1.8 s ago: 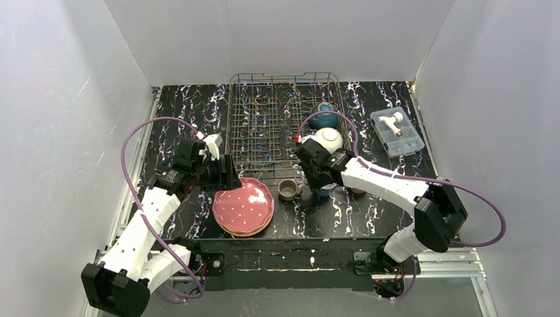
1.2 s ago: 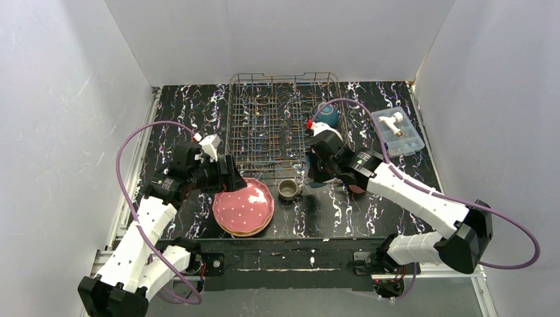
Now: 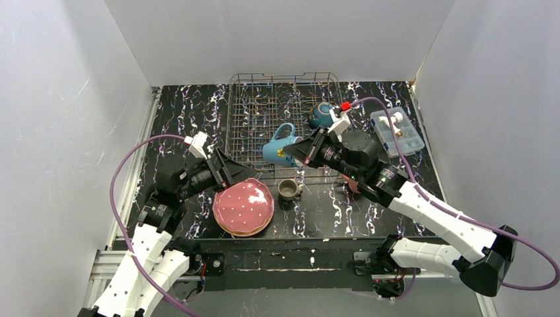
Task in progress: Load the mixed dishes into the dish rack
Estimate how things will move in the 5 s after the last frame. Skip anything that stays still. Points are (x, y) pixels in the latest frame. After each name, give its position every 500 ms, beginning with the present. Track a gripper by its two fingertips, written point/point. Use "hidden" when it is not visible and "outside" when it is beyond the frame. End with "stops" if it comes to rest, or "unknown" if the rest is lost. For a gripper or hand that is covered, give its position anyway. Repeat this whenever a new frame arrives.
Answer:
light blue flower mug: (281, 149) (273, 143) (267, 135) (255, 141) (251, 146) (252, 148) (255, 148) (255, 148) (256, 148) (258, 145) (260, 142)
robot's left gripper: (244, 175)/(254, 172) (246, 168)/(252, 165) (249, 160)/(251, 158) (251, 153)/(250, 152) (251, 152)/(250, 154) (251, 151)/(249, 154) (250, 150)/(249, 154) (250, 149)/(249, 153) stops
robot's right gripper: (286, 148)/(286, 148) (282, 141)/(282, 141) (279, 134)/(279, 134) (265, 141)/(265, 141) (260, 147)/(260, 147) (263, 148)/(263, 148) (268, 146)/(268, 146) (267, 149)/(267, 149) (267, 149)/(267, 149) (267, 149)/(267, 149) (275, 147)/(275, 149)

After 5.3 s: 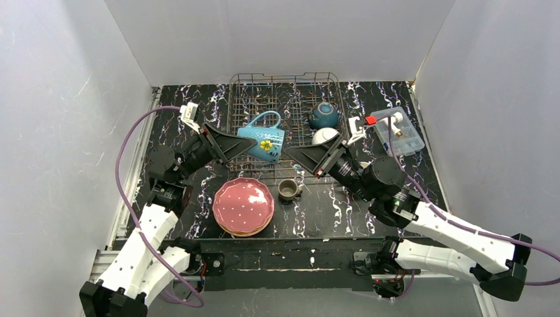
light blue flower mug: (262, 140) (265, 129) (268, 118) (267, 111) (261, 107) (257, 104) (254, 102) (250, 103) stops
robot's left gripper: (253, 139)/(254, 142) (257, 129)/(261, 131) (257, 117)/(264, 117) (253, 105)/(264, 104) (246, 100)/(261, 100) (244, 97)/(259, 98) (241, 95)/(256, 97) stops
robot's right gripper: (286, 149)/(287, 151) (296, 157)/(300, 158) (306, 166)/(312, 166) (306, 171)/(313, 169) (303, 173)/(311, 171) (301, 177)/(309, 175) (292, 185)/(300, 182) (290, 193)/(296, 191) (288, 193)/(299, 190) (285, 193)/(302, 189) (285, 192)/(303, 188)

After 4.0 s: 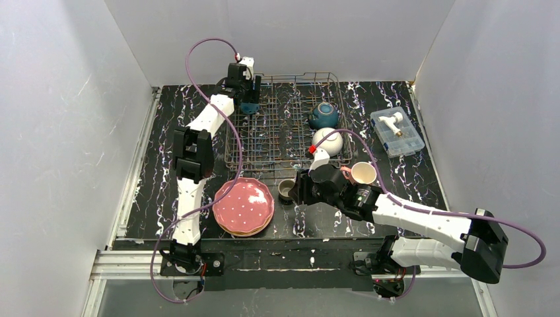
robot's left gripper: (239, 92)/(254, 95) (239, 93)/(254, 96) (239, 92)/(254, 96) (235, 90)/(256, 95) (234, 88)/(255, 93) (235, 85)/(257, 90) (238, 91)/(261, 95) (247, 111)/(272, 115) (243, 144)/(267, 149) (239, 165)/(262, 173) (239, 170)/(261, 178)
robot's right gripper: (288, 193)/(298, 190) (285, 193)/(301, 189) (285, 192)/(303, 188) (284, 192)/(304, 188) (288, 191)/(310, 186) (293, 181)/(316, 174) (312, 170)/(334, 164) (333, 164)/(351, 159) (344, 167)/(361, 163) (344, 176)/(358, 172) (347, 183)/(357, 180)

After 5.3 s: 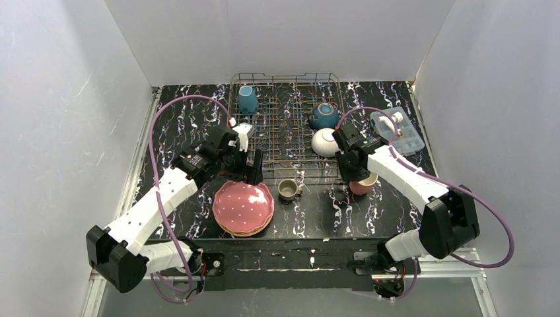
pink mug: (361, 180) (360, 181) (359, 182) (352, 180) (334, 168) (317, 157) (303, 149) (297, 148) (276, 156) (272, 154) (271, 154)
robot's left gripper: (239, 171)/(261, 179) (239, 171)/(262, 179) (239, 171)/(262, 180) (239, 171)/(261, 180) (238, 170)/(261, 179) (246, 168)/(267, 177) (260, 173)/(276, 179) (267, 168)/(278, 171) (269, 165)/(275, 165) (266, 159)/(268, 160) (266, 157)/(266, 159)
robot's right gripper: (346, 183)/(356, 180) (347, 182)/(354, 180) (350, 182)/(350, 181) (344, 181)/(345, 181) (335, 179)/(336, 179) (318, 165)/(318, 165) (310, 152)/(311, 152) (310, 145)/(310, 146) (296, 153)/(296, 153) (280, 156)/(280, 156) (280, 155)/(280, 155)

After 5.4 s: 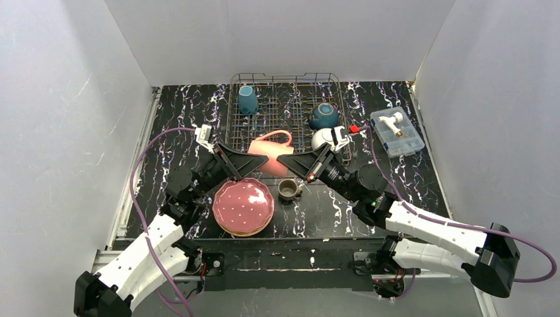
pink mug: (270, 155) (271, 157) (271, 157) (273, 159) (272, 154) (271, 147) (267, 132) (265, 126) (260, 123) (252, 126) (249, 128)
robot's left gripper: (265, 156)/(266, 159) (265, 155)/(266, 158) (265, 156)/(266, 158) (266, 157)/(267, 160) (263, 153)/(265, 155) (261, 143)/(264, 143) (256, 128)/(261, 129) (253, 118)/(261, 118) (242, 114)/(256, 116) (236, 122)/(252, 124) (233, 119)/(250, 122)
robot's right gripper: (279, 157)/(279, 157) (280, 158)/(280, 158) (280, 158)/(280, 158) (282, 161)/(282, 161) (292, 159)/(291, 160) (304, 161)/(303, 162) (304, 167)/(307, 168) (306, 168)/(312, 168) (305, 170)/(313, 168) (304, 172)/(313, 169) (301, 174)/(311, 170)

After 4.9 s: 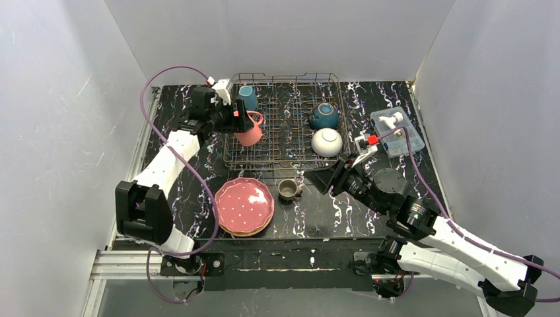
robot's left gripper: (235, 123)/(251, 124) (236, 119)/(253, 122) (242, 116)/(258, 121) (243, 113)/(259, 119) (242, 113)/(258, 119) (241, 112)/(257, 119) (238, 109)/(259, 117) (237, 104)/(258, 112) (236, 100)/(258, 107) (237, 112)/(261, 118) (226, 138)/(250, 143)
robot's right gripper: (304, 172)/(313, 169) (298, 176)/(308, 172) (297, 177)/(309, 171) (294, 178)/(307, 172) (290, 181)/(304, 174) (289, 181)/(305, 173) (288, 181)/(306, 173) (289, 179)/(309, 170) (294, 178)/(316, 169) (302, 178)/(326, 171) (301, 188)/(319, 182)

